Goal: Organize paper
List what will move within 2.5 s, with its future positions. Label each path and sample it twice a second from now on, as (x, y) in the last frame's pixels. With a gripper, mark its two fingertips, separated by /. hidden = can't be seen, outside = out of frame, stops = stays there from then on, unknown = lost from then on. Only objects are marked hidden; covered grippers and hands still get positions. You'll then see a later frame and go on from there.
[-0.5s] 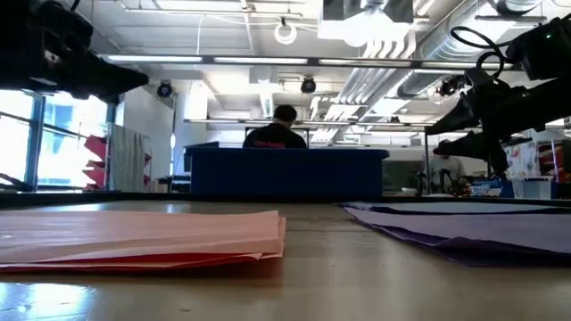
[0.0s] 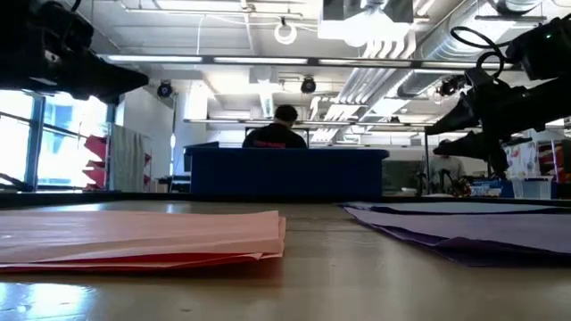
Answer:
right gripper: (426, 131)/(434, 152) (447, 59)/(437, 80) (440, 86)/(439, 91) stops

